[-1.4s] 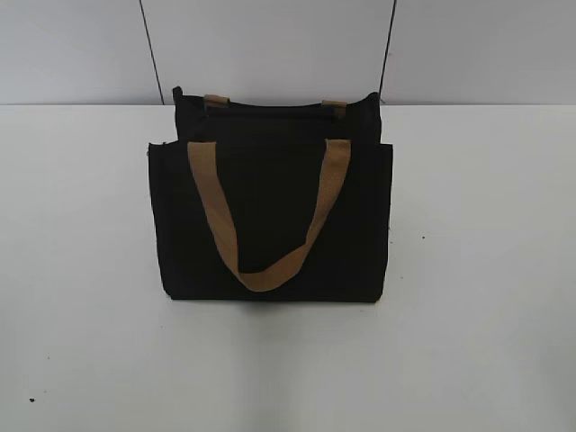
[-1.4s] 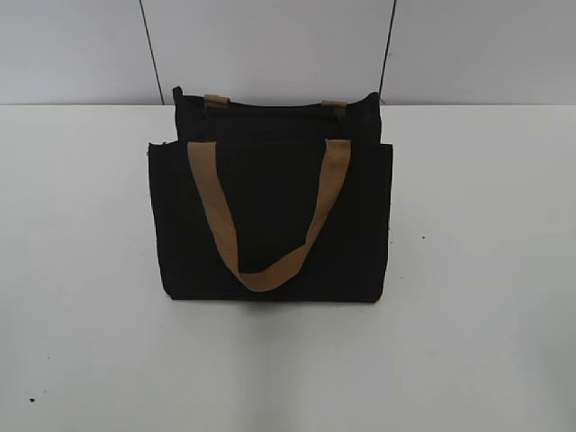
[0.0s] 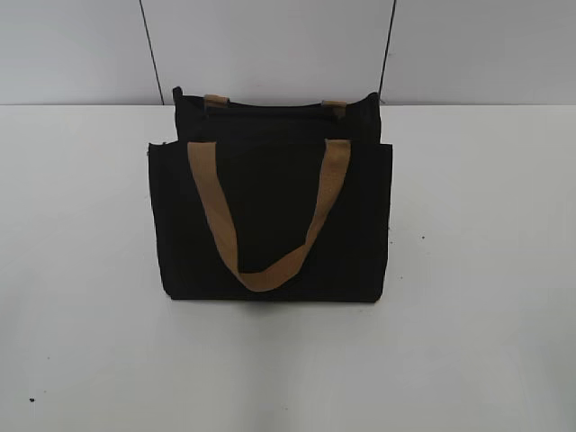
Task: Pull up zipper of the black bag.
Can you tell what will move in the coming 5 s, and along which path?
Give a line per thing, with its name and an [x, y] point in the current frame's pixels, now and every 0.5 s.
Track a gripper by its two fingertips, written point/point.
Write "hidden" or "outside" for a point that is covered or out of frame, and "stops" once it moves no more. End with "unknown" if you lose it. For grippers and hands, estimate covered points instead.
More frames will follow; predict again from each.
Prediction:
robot's left gripper: outside outside outside [18, 158]/[51, 164] [125, 199]/[143, 213] [160, 196]/[172, 209] [181, 200]/[190, 215] [192, 202]/[202, 215] [196, 202]/[197, 204] [169, 168]/[170, 169] [141, 151]/[143, 152]

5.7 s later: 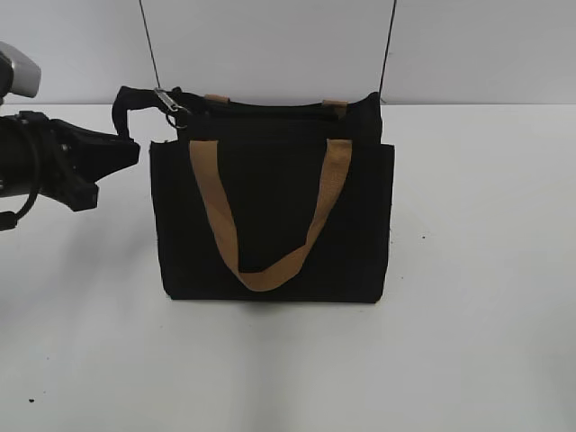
robot's left gripper: [133, 148]/[135, 150] [134, 127]/[136, 129] [125, 98]/[127, 99] [116, 104]/[118, 105] [118, 95]/[120, 97] [121, 91]/[123, 92] [121, 90]/[123, 91] [125, 85]/[127, 86] [125, 69]/[127, 70] [126, 63]/[128, 64] [121, 49]/[123, 50]
robot's right gripper: outside outside outside [467, 126]/[524, 107] [262, 97]/[304, 85] [167, 112]/[193, 106] [159, 132]/[184, 127] [178, 124]/[192, 124] [160, 124]/[184, 125] [155, 105]/[198, 109] [140, 127]/[182, 132]

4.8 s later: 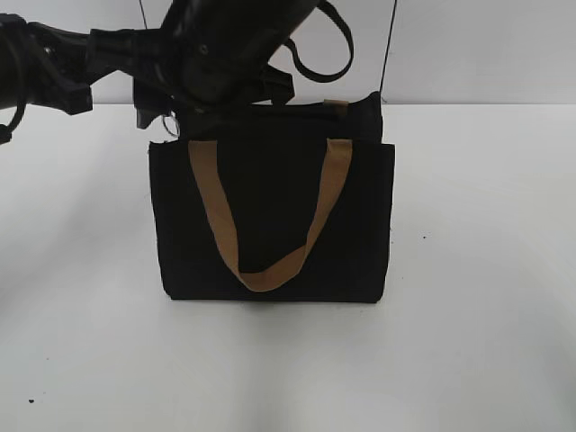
black tote bag with brown handles: [273, 200] [272, 200] [271, 195] [272, 198] [273, 200] [274, 199] [282, 198] [284, 198] [286, 196] [298, 195] [293, 203]
robot's left gripper: [121, 50]/[123, 51] [122, 43]/[124, 44] [121, 41]/[123, 42] [118, 57]/[120, 58] [101, 73]/[104, 75] [91, 86]/[94, 88] [85, 98]/[87, 99] [85, 99]/[87, 100] [84, 101]/[86, 102] [89, 104]/[91, 105] [75, 99]/[99, 110]
robot's right gripper: [145, 119]/[188, 125] [142, 132]/[182, 136] [175, 117]/[180, 118] [184, 119]/[184, 119] [188, 139]/[188, 139] [221, 129]/[221, 129] [256, 147]/[256, 147] [337, 140]/[337, 140] [382, 126]/[382, 126] [406, 106]/[406, 106] [393, 117]/[422, 105]

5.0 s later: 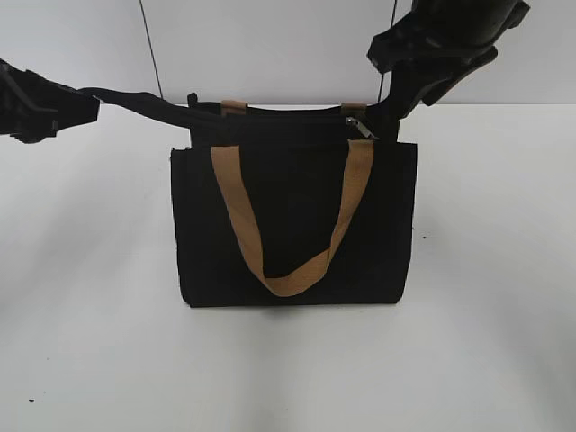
robot's left gripper: [78, 100]/[96, 108] [64, 101]/[103, 107] [16, 46]/[59, 48] [35, 134]/[87, 149] [32, 178]/[96, 197] outside outside stops
robot's right gripper: [397, 116]/[419, 106] [386, 101]/[436, 81] [419, 29]/[472, 11] [458, 128]/[510, 97] [518, 197]/[568, 158] outside outside stops

